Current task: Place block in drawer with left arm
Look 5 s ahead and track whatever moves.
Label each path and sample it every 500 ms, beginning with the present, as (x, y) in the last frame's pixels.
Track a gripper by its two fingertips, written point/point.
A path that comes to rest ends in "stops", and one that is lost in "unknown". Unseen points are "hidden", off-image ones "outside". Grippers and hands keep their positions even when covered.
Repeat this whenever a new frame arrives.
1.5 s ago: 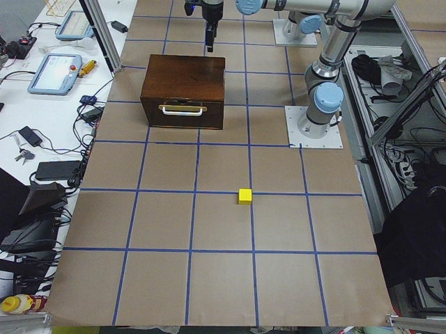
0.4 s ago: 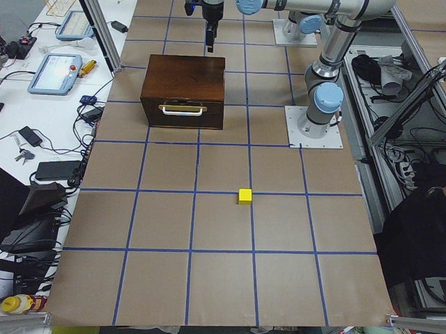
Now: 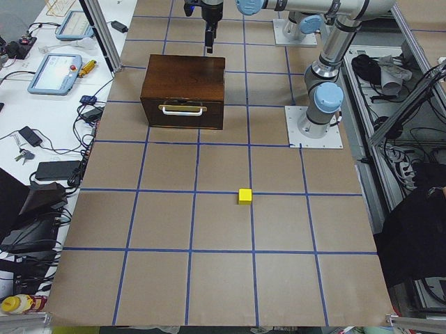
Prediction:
robot's left gripper: (210, 54)/(213, 40) (200, 79)/(204, 63) (192, 106)/(197, 88) (188, 125)/(192, 105) (190, 136)/(192, 116) (190, 139)/(191, 119) (187, 138)/(188, 118) (187, 134)/(187, 114) stops

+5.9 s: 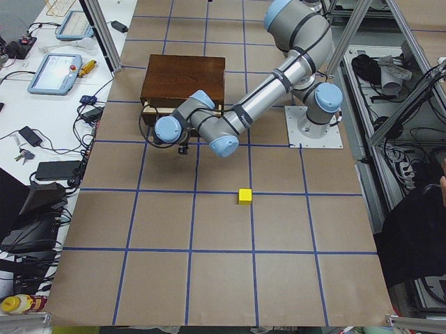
robot's left gripper: (187, 147)/(188, 127) (190, 156)/(190, 135) (192, 159)/(191, 139) (192, 160)/(192, 139) (206, 171)/(207, 149) (214, 143)/(213, 121) (215, 94)/(212, 76) (214, 64)/(210, 48) (209, 56)/(207, 42) (206, 56)/(205, 41) (204, 68)/(204, 52)

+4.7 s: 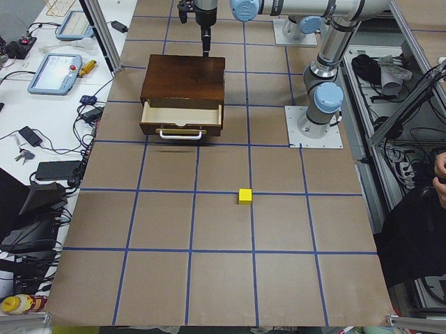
robot's left gripper: (206, 57)/(205, 42) (205, 80)/(206, 64) (218, 123)/(219, 103) (232, 156)/(234, 135) (234, 172)/(245, 153) (232, 177)/(253, 167) (233, 179)/(256, 177) (238, 184)/(260, 183) (237, 189)/(258, 189) (237, 194)/(258, 195) (237, 197)/(257, 198)

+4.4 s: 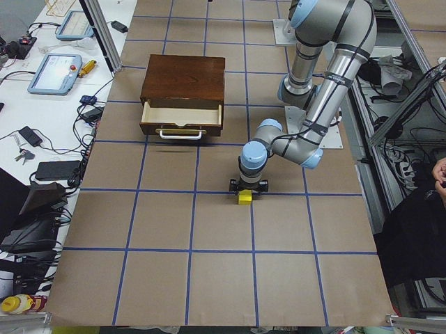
yellow block: (245, 196) (244, 197) (244, 199) (243, 198) (226, 178) (209, 147) (193, 114) (190, 114) (187, 115) stops
robot's left gripper: (237, 193)/(258, 194) (237, 196)/(257, 197) (240, 198)/(252, 199) (236, 200)/(249, 200) (221, 184)/(234, 184) (199, 143)/(213, 143) (187, 114)/(201, 115) (185, 112)/(197, 111) (183, 116)/(194, 115) (179, 115)/(195, 114) (182, 97)/(203, 96)

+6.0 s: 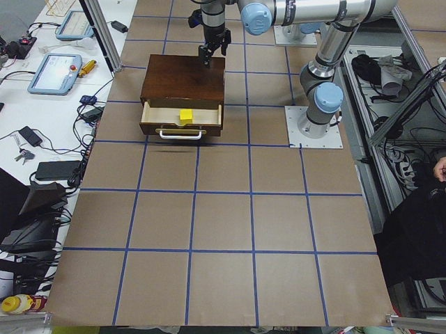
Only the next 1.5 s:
robot's left gripper: (209, 67)/(223, 56) (215, 56)/(222, 43) (217, 52)/(218, 38) (217, 52)/(218, 38)

